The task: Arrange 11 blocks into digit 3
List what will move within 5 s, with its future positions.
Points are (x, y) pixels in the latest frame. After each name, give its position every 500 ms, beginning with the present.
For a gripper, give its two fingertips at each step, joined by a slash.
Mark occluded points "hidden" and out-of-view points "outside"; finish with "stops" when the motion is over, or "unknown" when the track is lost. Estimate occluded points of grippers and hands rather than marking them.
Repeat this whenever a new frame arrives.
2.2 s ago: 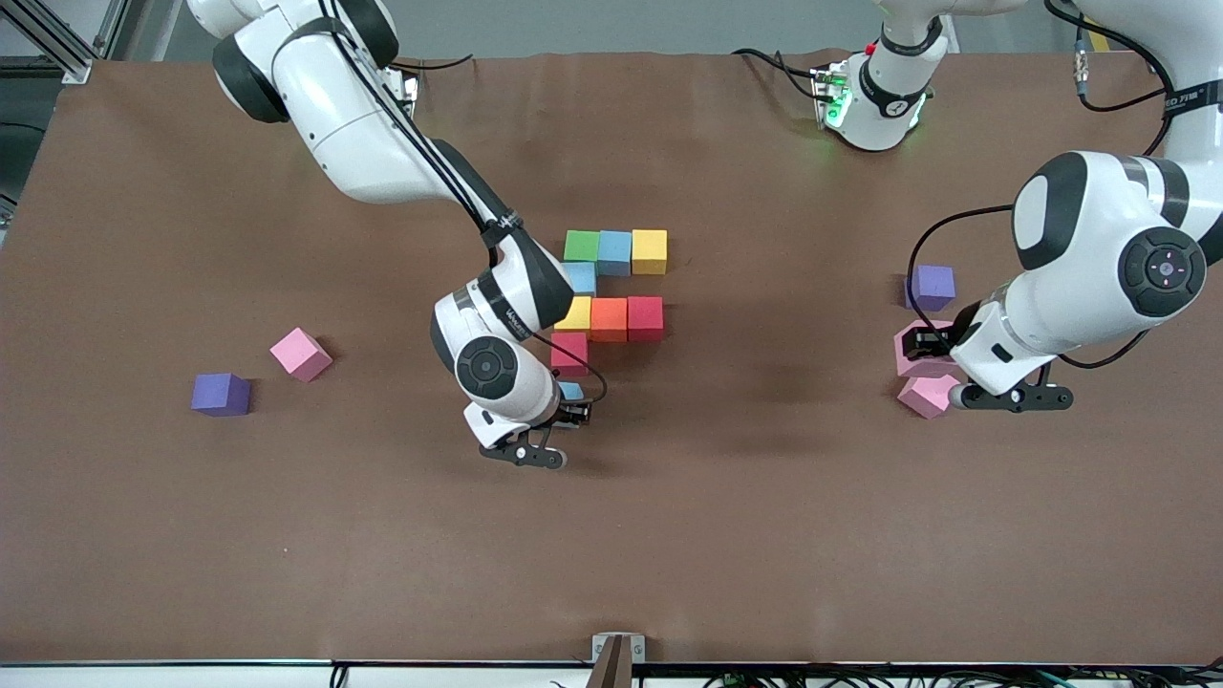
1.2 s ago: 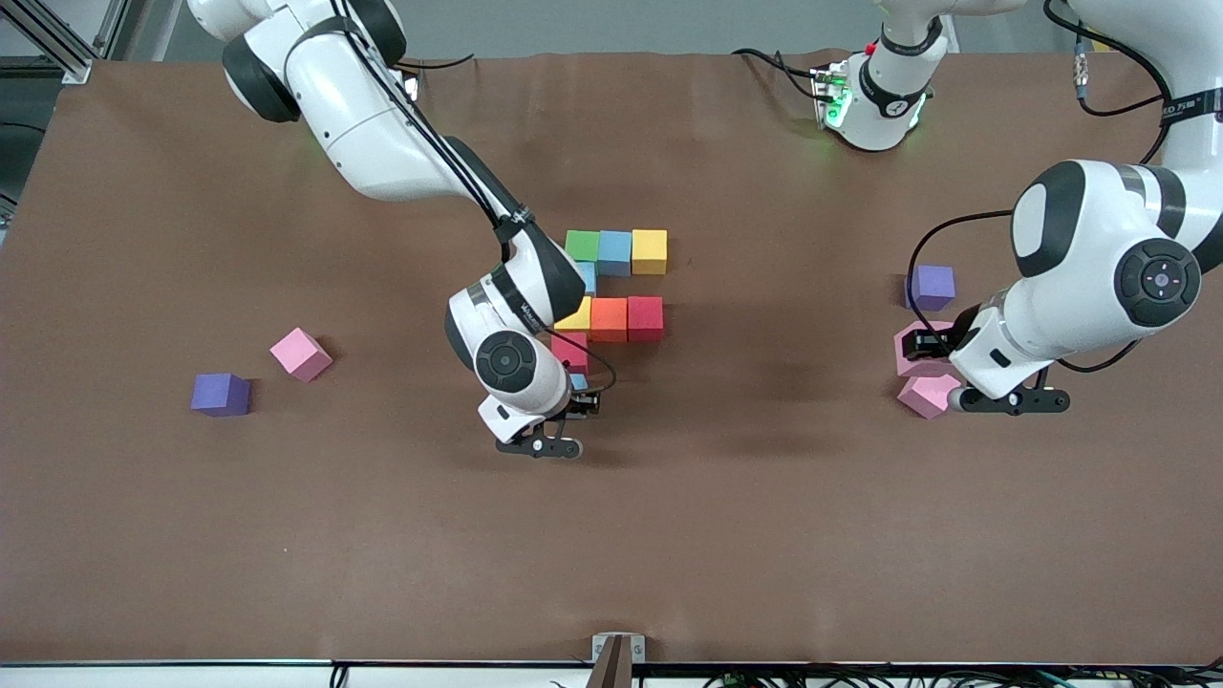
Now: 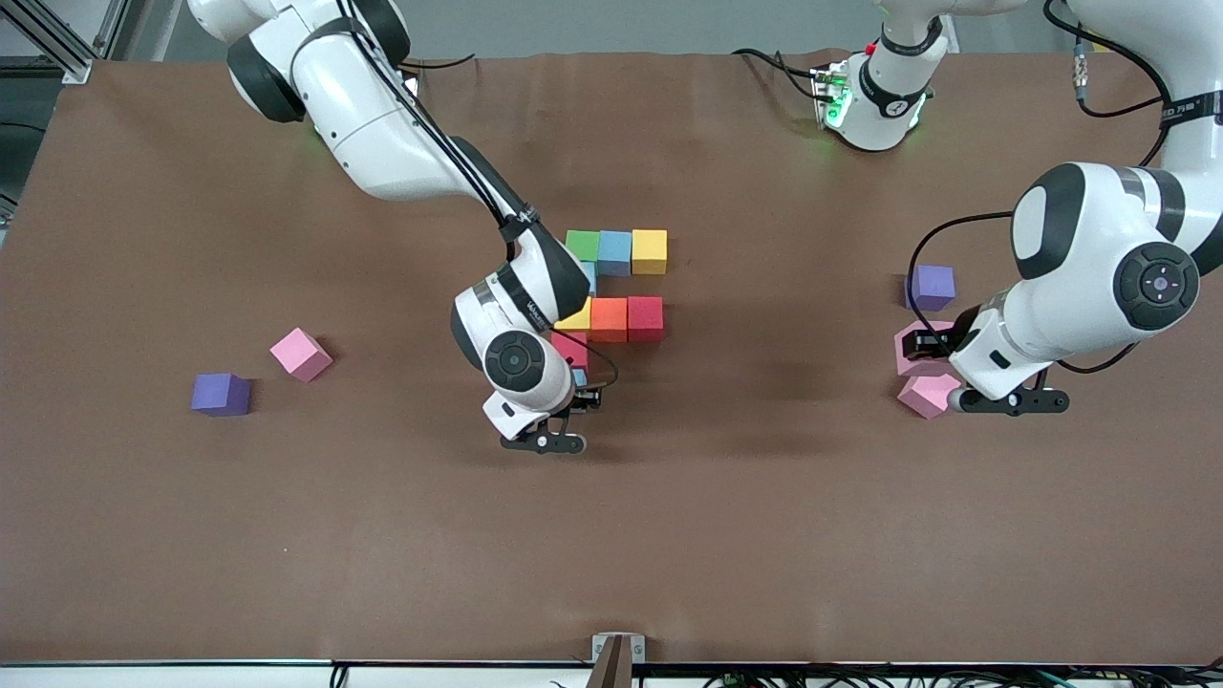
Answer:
pink block: (925, 348) (925, 348) (925, 348) (925, 348) (925, 348) (909, 351) (834, 370) (720, 400) (662, 406) (629, 404) (615, 398)
robot's left gripper: (910, 354)/(945, 354) (913, 353)/(947, 352) (912, 353)/(946, 353) (912, 353)/(946, 353) (912, 353)/(946, 353) (903, 355)/(937, 353) (825, 379)/(856, 370) (708, 418)/(731, 399) (649, 422)/(659, 396) (630, 421)/(632, 393) (618, 411)/(616, 384)
robot's right gripper: (550, 400)/(582, 402) (552, 399)/(584, 400) (555, 396)/(587, 397) (553, 396)/(587, 396) (544, 398)/(593, 399) (522, 401)/(576, 403) (348, 422)/(406, 441) (105, 393)/(170, 411) (17, 330)/(88, 341) (41, 317)/(115, 324) (39, 303)/(116, 304)

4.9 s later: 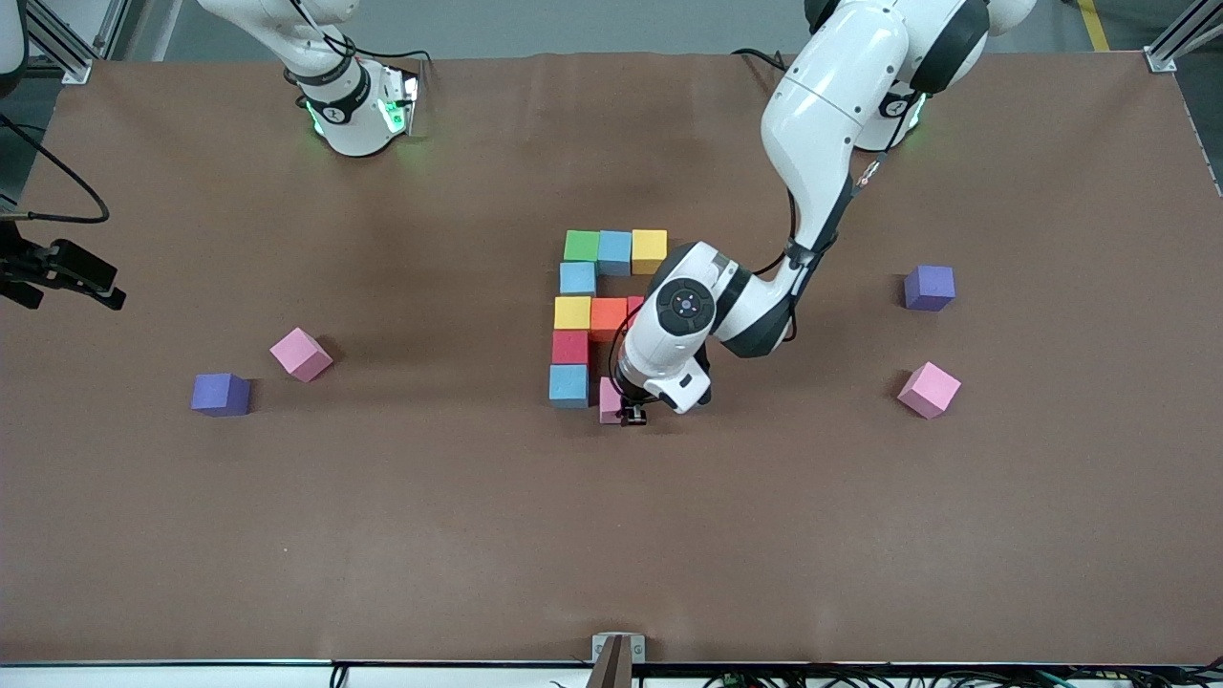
robot's left gripper: (622, 415)/(620, 387) (613, 406)/(612, 379) (613, 405)/(612, 377) (613, 402)/(611, 375) (612, 401)/(611, 374) (612, 401)/(611, 374) (610, 401)/(609, 374) (610, 401)/(609, 374) (611, 407)/(610, 363) (606, 410)/(607, 361) (625, 396)/(635, 343)
robot's right gripper: (44, 303)/(120, 304) (15, 301)/(95, 303) stops

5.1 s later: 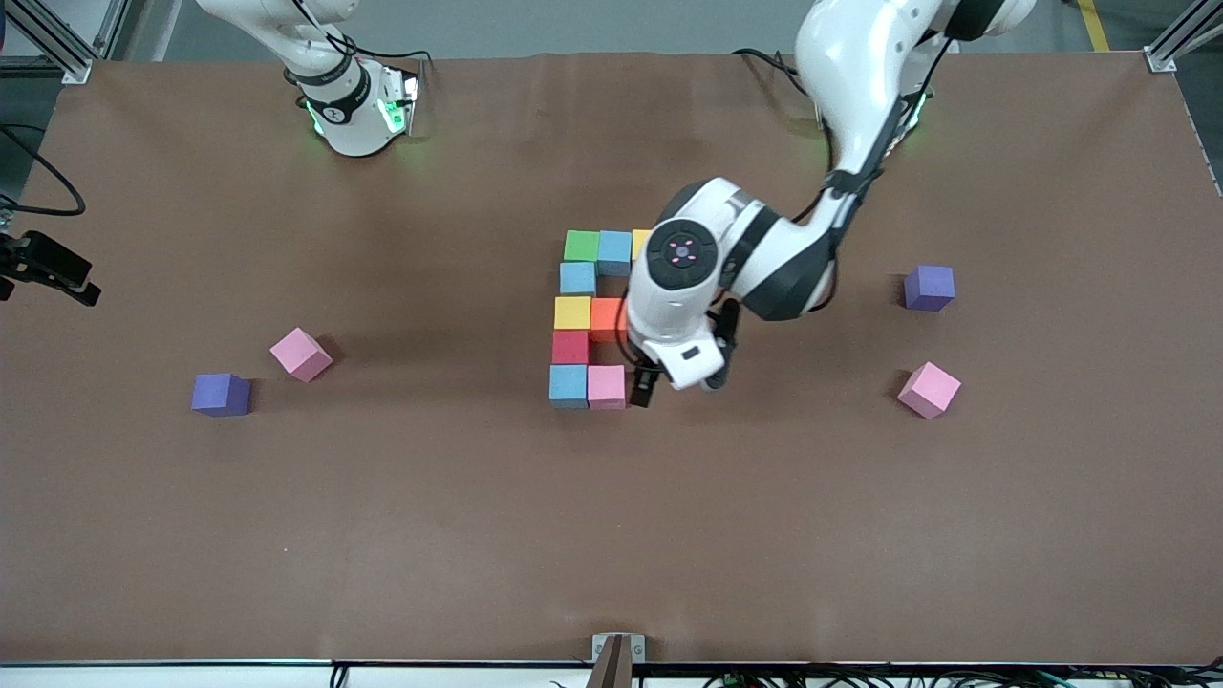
pink block: (929, 390) (929, 390) (929, 390) (929, 390) (929, 390) (918, 394) (856, 411) (744, 424) (681, 399) (661, 393) (650, 392)
robot's left gripper: (641, 394)/(655, 341) (802, 427)/(830, 375) (899, 420)/(934, 377) (946, 425)/(974, 386) (936, 418)/(963, 379) (934, 408)/(951, 382) (870, 430)/(879, 404) (757, 441)/(759, 412) (689, 411)/(692, 383) (663, 407)/(666, 379) (662, 407)/(665, 380)
robot's right gripper: (14, 294)/(95, 299) (16, 295)/(97, 300) (16, 295)/(97, 300) (15, 297)/(96, 301) (16, 298)/(97, 302) (18, 298)/(98, 302) (19, 302)/(101, 303) (17, 304)/(100, 305) (36, 304)/(116, 305) stops

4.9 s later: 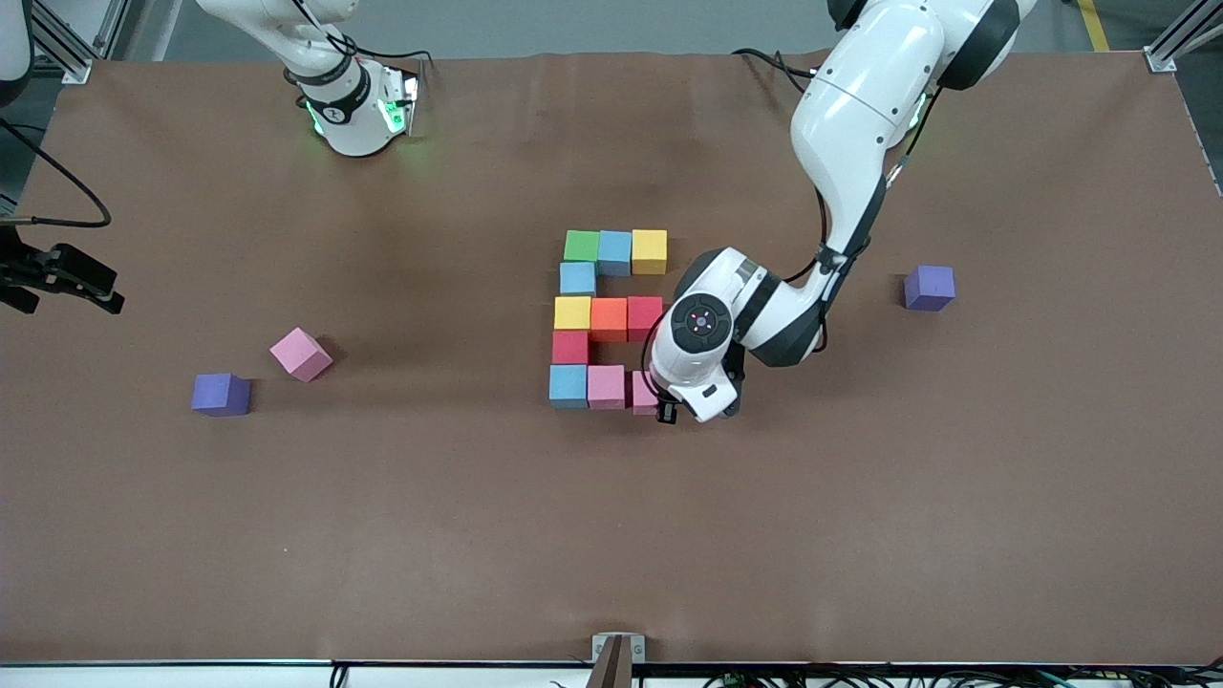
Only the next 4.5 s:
robot's left gripper: (663, 407)/(666, 380) (658, 406)/(661, 379) (652, 405)/(655, 378) (652, 404)/(655, 378) (649, 417)/(654, 367) (689, 400)/(703, 343) (855, 387)/(902, 339) (1007, 294)/(1083, 269) (1067, 239)/(1150, 222) (1060, 231)/(1144, 219)
robot's right gripper: (40, 307)/(118, 307) (24, 308)/(106, 308) (14, 307)/(98, 307) (9, 301)/(92, 303) stops

